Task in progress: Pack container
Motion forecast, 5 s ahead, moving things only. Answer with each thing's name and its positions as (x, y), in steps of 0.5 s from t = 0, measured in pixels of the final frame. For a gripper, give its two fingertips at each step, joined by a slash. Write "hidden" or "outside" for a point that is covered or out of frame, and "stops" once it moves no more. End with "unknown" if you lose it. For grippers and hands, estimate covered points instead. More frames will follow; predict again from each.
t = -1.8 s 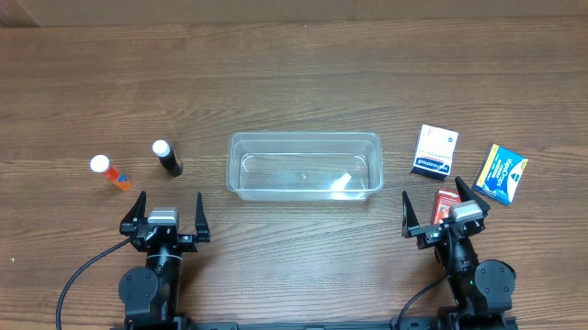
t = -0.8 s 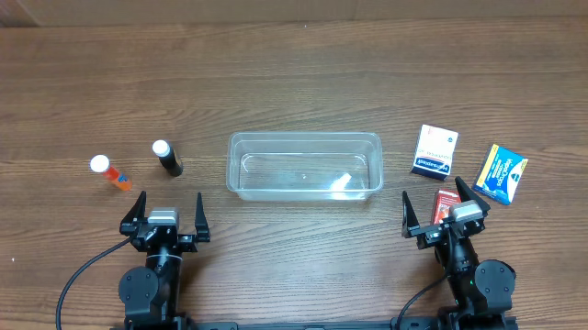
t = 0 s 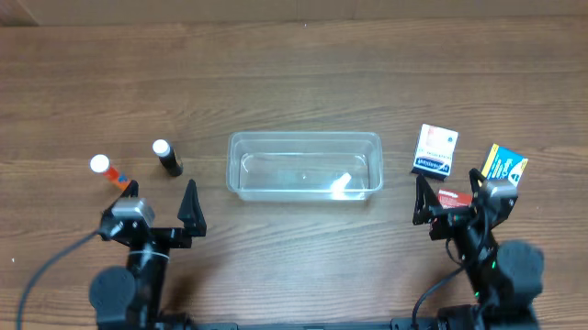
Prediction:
dark bottle with white cap: (167, 158) hidden (167, 158) (167, 158) (167, 158) hidden (246, 159) stops
robot's left gripper: (138, 182)/(190, 182) (134, 159)/(187, 147) (128, 149)/(176, 134) (147, 159)/(180, 149) (156, 154)/(169, 150) (174, 131)/(187, 129) (239, 150)/(252, 149) (234, 155)/(260, 154) (172, 118)/(226, 105) (53, 176)/(94, 137) (94, 188)/(122, 163)
robot's right gripper: (420, 176)/(470, 170) (409, 126)/(458, 130) (408, 130)/(456, 135) stops

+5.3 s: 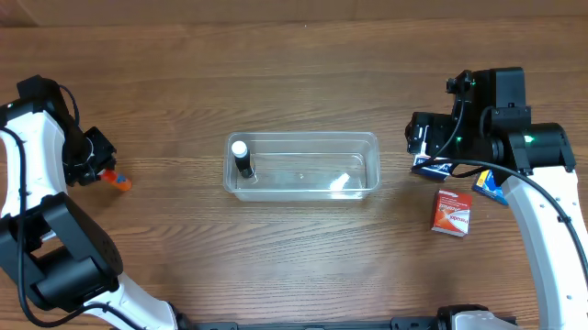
orange tube with white cap: (109, 176) (141, 139) (210, 160) (237, 177) stops
white and navy plaster box: (435, 152) (435, 152) (435, 152) (435, 152) (435, 152) (435, 152) (435, 152) (435, 152) (430, 124) (381, 139) (348, 165)
robot's left gripper: (103, 176)/(112, 169) (136, 145)/(146, 140) (221, 164)/(232, 163) (232, 181)/(241, 180) (223, 174)/(253, 171) (132, 126)/(191, 107) (126, 128)/(182, 108) stops
robot's right gripper: (408, 132)/(456, 137) (408, 132)/(456, 137) (408, 132)/(456, 137) (408, 132)/(456, 137) (408, 132)/(456, 137) (426, 112)/(477, 120) (413, 144)/(456, 152) (416, 156)/(448, 162) (421, 127)/(454, 135) (338, 150)/(376, 147) (328, 174)/(363, 171)

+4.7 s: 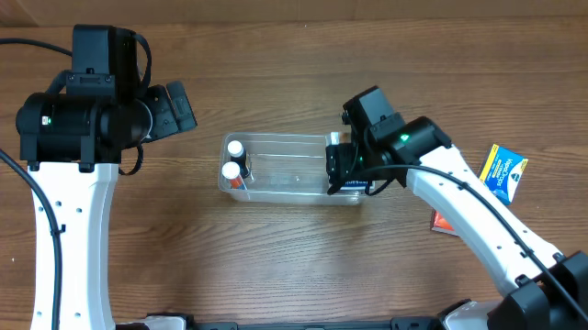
white and navy plaster box: (350, 162) (347, 166) (345, 170) stops
robot's right gripper: (329, 171)/(365, 168) (328, 172)/(363, 171) (326, 176)/(360, 176) (329, 171)/(372, 168) (328, 158)/(368, 154) (325, 152)/(368, 147) (338, 140)/(385, 135) (455, 170)/(502, 197) (429, 197)/(472, 214) (427, 200)/(470, 214) (426, 207)/(464, 220)

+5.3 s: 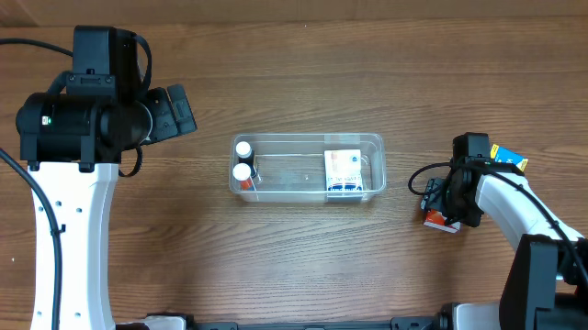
red medicine box: (446, 209) (420, 147) (352, 147) (343, 162) (353, 162) (351, 168) stops
blue and yellow cough drops box: (501, 174) (501, 174) (501, 174) (501, 174) (501, 174) (501, 174) (501, 174) (501, 174) (501, 174) (500, 174) (475, 149)
robot's right gripper: (430, 206)/(459, 216) (429, 152)/(459, 161) (314, 152)/(342, 150) (333, 162)/(363, 162) (338, 162)/(367, 163) (330, 167)/(374, 169) (478, 85)/(526, 115) (501, 146)/(542, 170) (485, 158)/(524, 181) (481, 164)/(512, 183) (480, 153)/(507, 172)

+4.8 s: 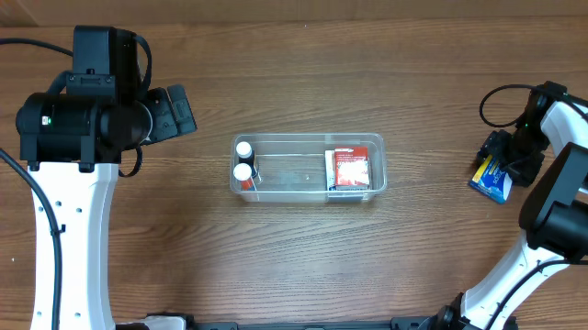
blue and yellow cough drops box: (497, 172) (430, 103) (303, 162) (308, 162) (313, 162) (315, 161) (308, 165) stops
robot's left gripper: (127, 132)/(184, 113) (127, 132)/(184, 113) (127, 132)/(184, 113) (127, 132)/(184, 113) (127, 132)/(184, 113) (127, 132)/(184, 114) (127, 132)/(184, 114) (129, 126)/(185, 108) (140, 130)/(198, 122) (129, 233)/(187, 225) (133, 251)/(189, 239)
robot's right gripper: (482, 165)/(510, 182) (400, 99)/(438, 104) (281, 158)/(316, 154) (287, 163)/(321, 160) (293, 158)/(327, 156) (294, 161)/(329, 160) (289, 160)/(331, 158) (393, 63)/(443, 79) (441, 82)/(493, 101) (429, 192)/(478, 207) (428, 192)/(477, 207)

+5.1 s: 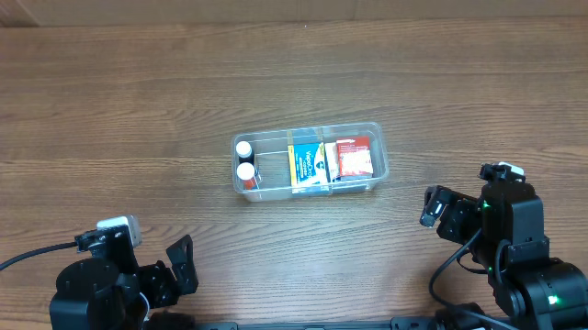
robot's left gripper: (133, 251)/(189, 239) (133, 251)/(189, 239) (133, 251)/(188, 239) (133, 251)/(188, 239) (132, 255)/(188, 243) (148, 221)/(199, 217) (152, 190)/(204, 192) (156, 194)/(207, 196) stops
robot's right gripper: (428, 192)/(477, 207) (427, 176)/(474, 177) (406, 189)/(456, 179) (403, 193)/(452, 182) stops

